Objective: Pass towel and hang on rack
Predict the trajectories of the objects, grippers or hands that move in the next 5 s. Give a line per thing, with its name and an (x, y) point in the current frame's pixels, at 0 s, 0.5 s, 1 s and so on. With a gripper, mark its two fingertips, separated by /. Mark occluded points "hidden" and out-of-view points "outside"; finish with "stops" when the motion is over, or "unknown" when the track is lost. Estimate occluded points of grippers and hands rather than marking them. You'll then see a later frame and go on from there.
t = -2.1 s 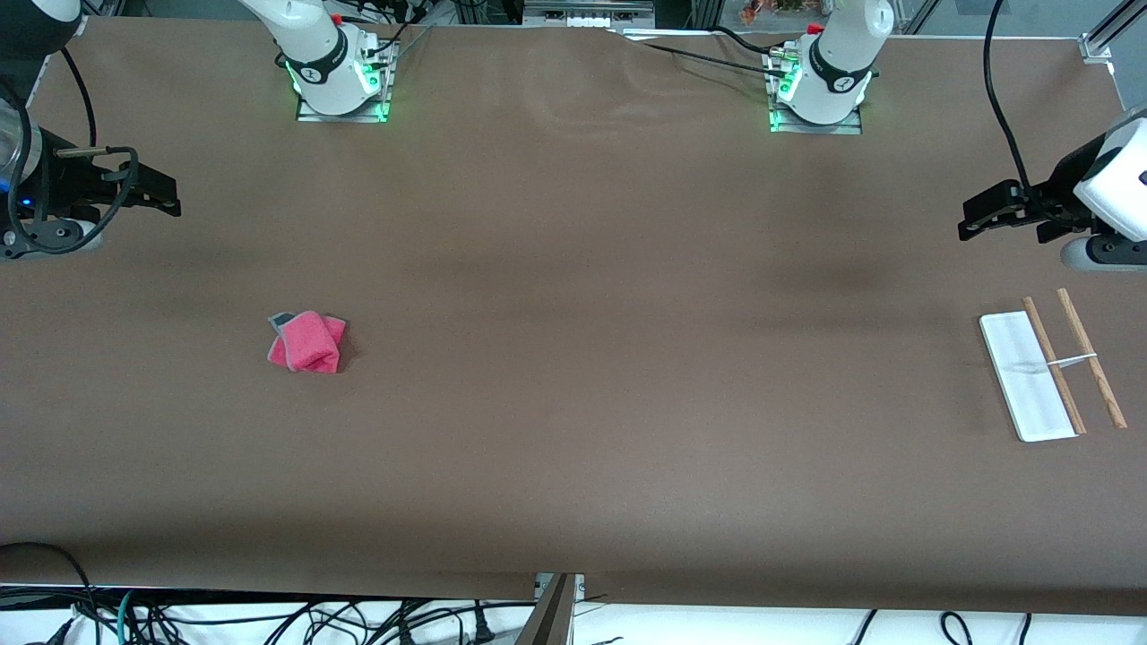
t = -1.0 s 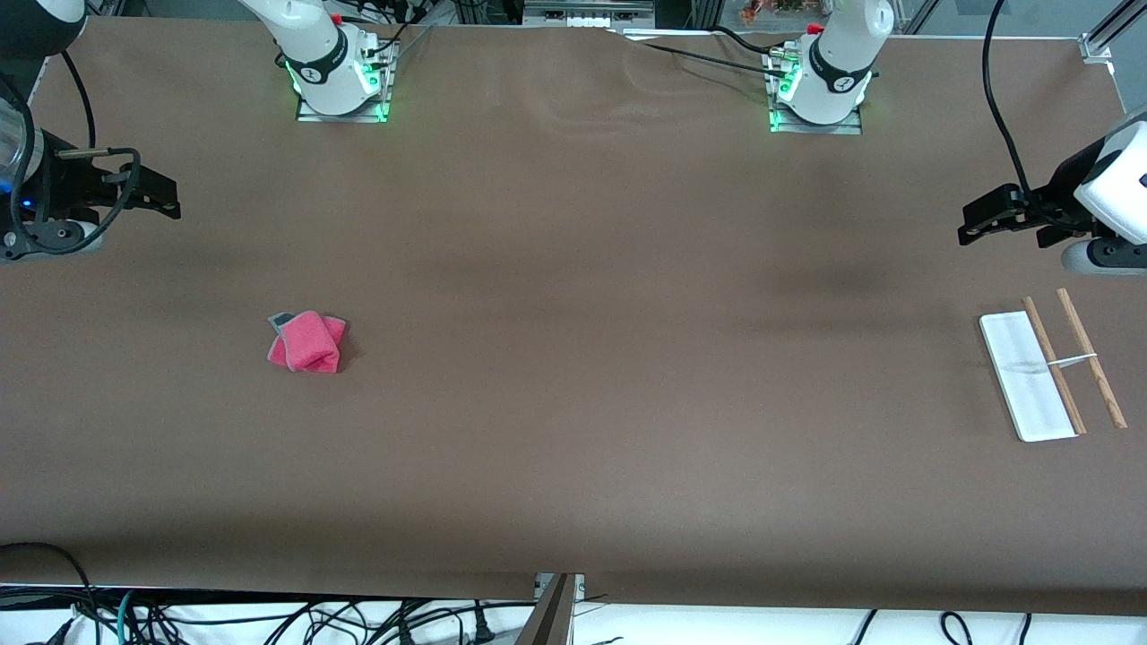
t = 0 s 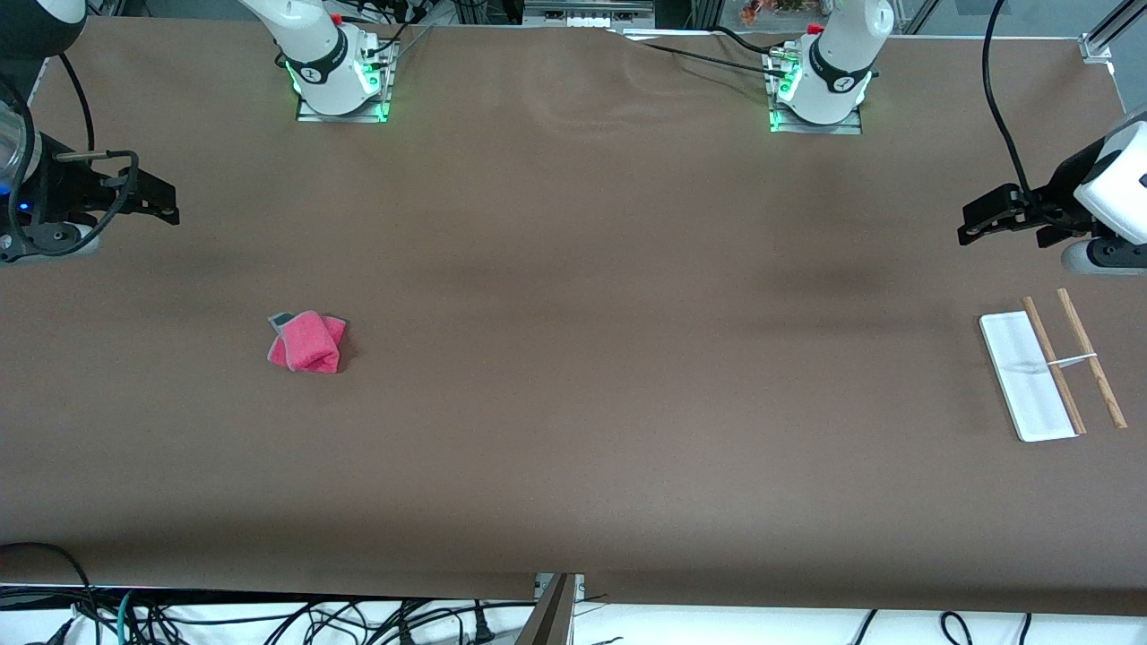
robot's right gripper: (97, 227)/(173, 218) (131, 262)/(200, 253) (172, 315)/(234, 306) (230, 357)/(283, 347) (261, 372)/(308, 355) (269, 380)/(312, 361) (279, 385)/(320, 368) (280, 375)/(319, 360) (281, 369)/(318, 356) (286, 364)/(322, 351) (284, 352)/(319, 339)

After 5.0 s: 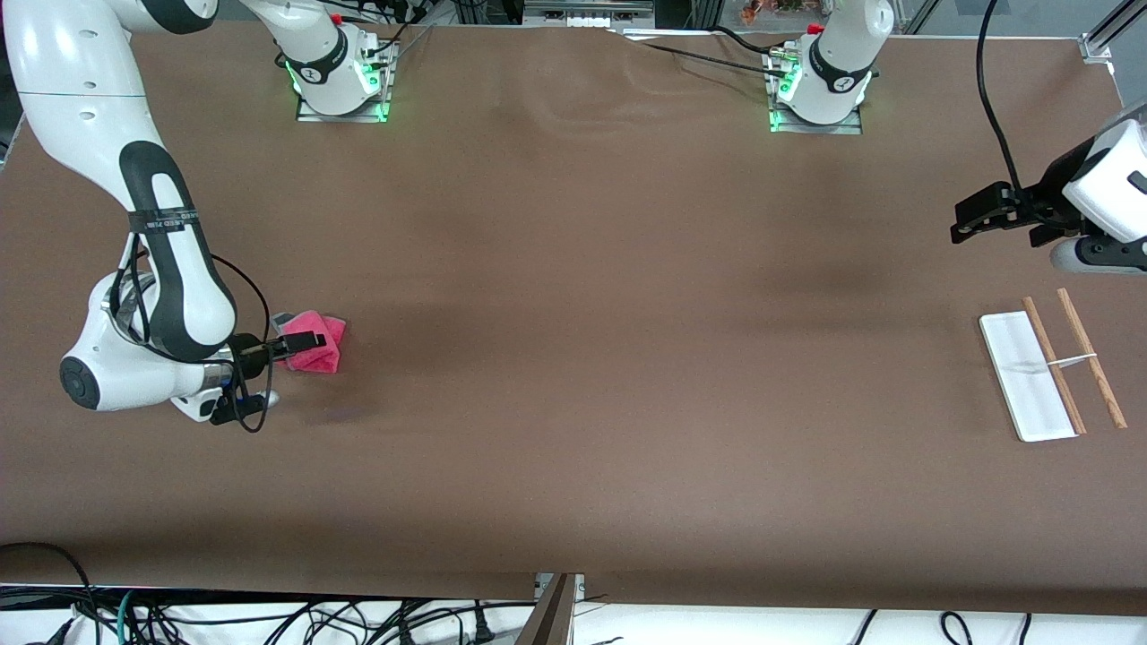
robot's right gripper: (284, 352)/(319, 340) (281, 348)/(315, 336) (291, 341)/(315, 333) (288, 343)/(315, 333) (261, 346)/(293, 333) (266, 328)/(296, 317) (265, 324)/(294, 314) (275, 320)/(294, 314) stops

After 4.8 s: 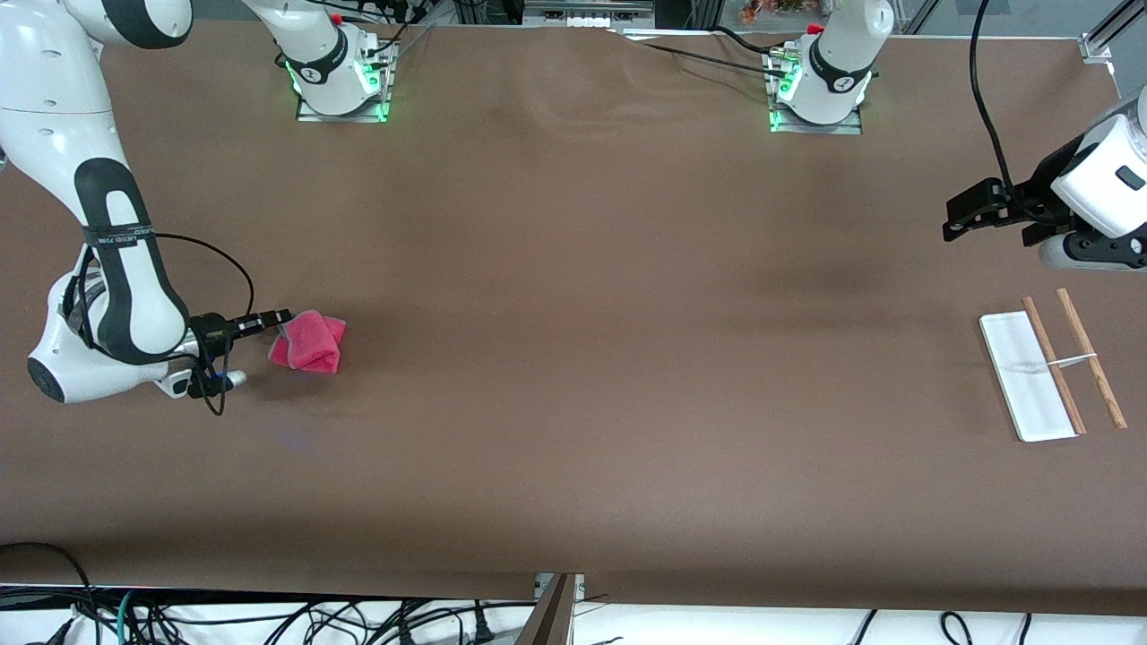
pink towel: (306, 342) (306, 342) (306, 342) (319, 339) (373, 331) (467, 302) (535, 286) (554, 277) (558, 272) (566, 272) (567, 269)
robot's left gripper: (948, 233)/(1020, 237) (949, 233)/(1021, 238) (949, 233)/(1022, 238) (949, 233)/(1022, 238) (949, 233)/(1022, 238) (949, 233)/(1021, 237) (924, 226)/(995, 235) (911, 222)/(980, 232) (906, 222)/(975, 233) (863, 235)/(925, 245) (782, 222)/(835, 248)
robot's right gripper: (278, 315)/(286, 313) (282, 314)/(282, 314) (277, 320)/(278, 319) (264, 323)/(265, 323) (345, 291)/(346, 291) (443, 262)/(445, 261) (524, 239)/(526, 238) (545, 227)/(546, 227) (551, 222)/(552, 222) (557, 222)/(558, 222) (563, 221)/(564, 220)

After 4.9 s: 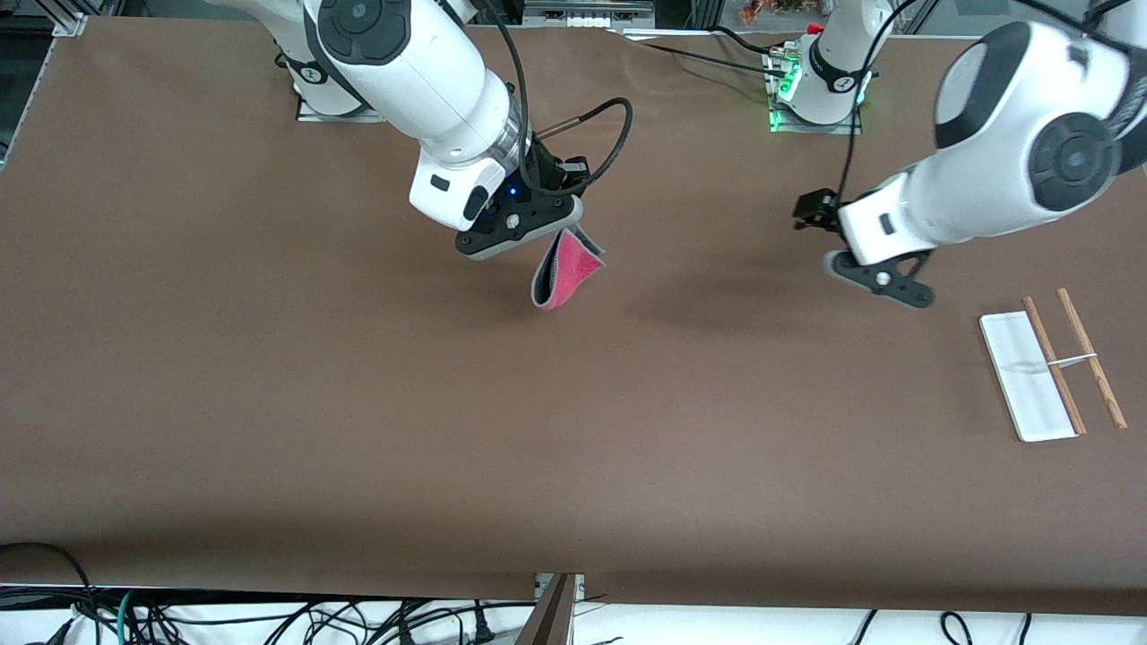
robot's left gripper: (804, 223)/(860, 247) (723, 232)/(765, 268) (654, 212)/(683, 257) (620, 196)/(638, 246) (613, 213)/(624, 262) (609, 220)/(621, 269) (608, 222)/(619, 273) (608, 228)/(620, 279) (604, 228)/(618, 279) (592, 226)/(604, 277) (578, 233)/(582, 252)

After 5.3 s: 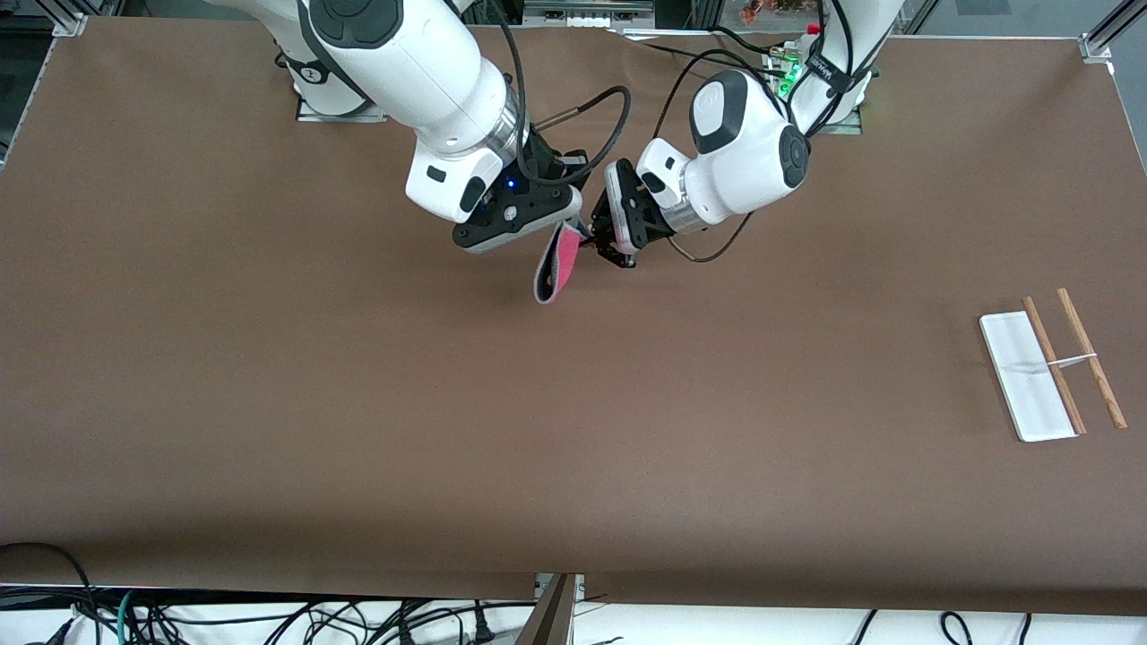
pink towel: (559, 260) (563, 265) (585, 277) (598, 283) (634, 281) (739, 297) (854, 322) (959, 342) (1022, 348) (1046, 350) (1065, 342)
robot's left gripper: (580, 242)/(580, 244) (577, 246)/(577, 247) (579, 247)/(579, 249) (600, 248)/(600, 249) (626, 252)/(626, 254) (745, 265)/(746, 267) (893, 295)/(893, 296) (991, 327)/(991, 328) (1055, 333)/(1055, 334) (1081, 332)/(1081, 334) (1118, 326)/(1118, 328)
robot's right gripper: (563, 217)/(564, 216) (562, 218)/(564, 217) (561, 218)/(564, 217) (552, 222)/(573, 214) (531, 226)/(587, 205) (511, 236)/(576, 213) (408, 275)/(473, 257) (289, 292)/(356, 282) (151, 262)/(225, 260) (90, 246)/(168, 247) (81, 239)/(159, 235)

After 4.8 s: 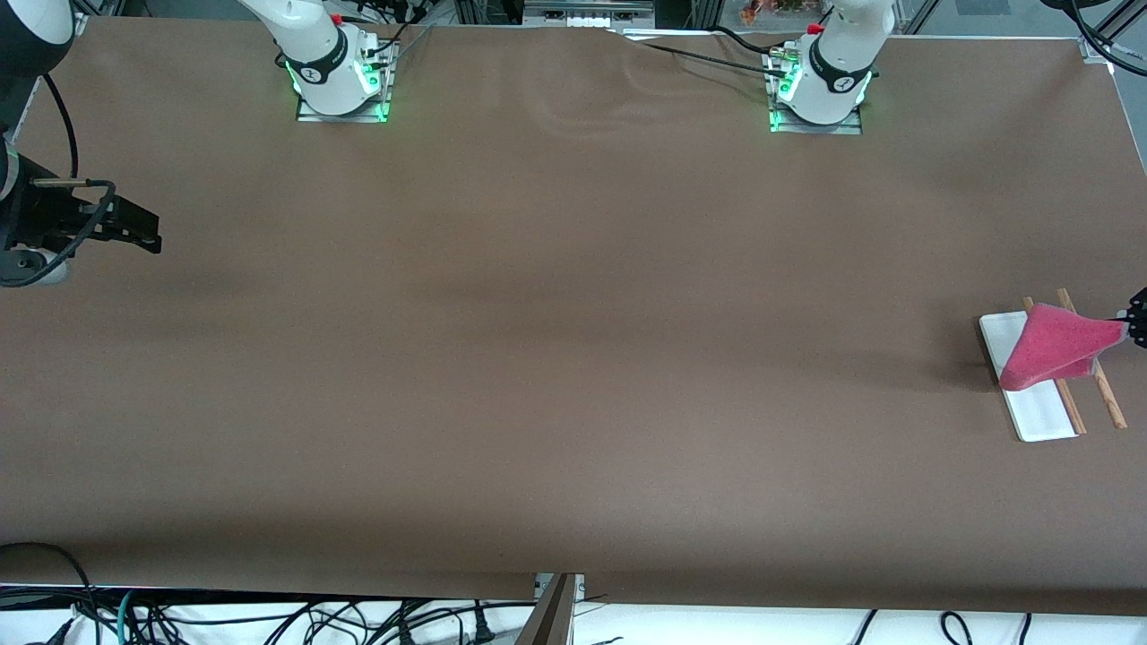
robot's left gripper: (1096, 330)/(1097, 332) (1132, 319)/(1133, 321) (1145, 320)/(1145, 321) outside outside outside outside outside outside outside outside

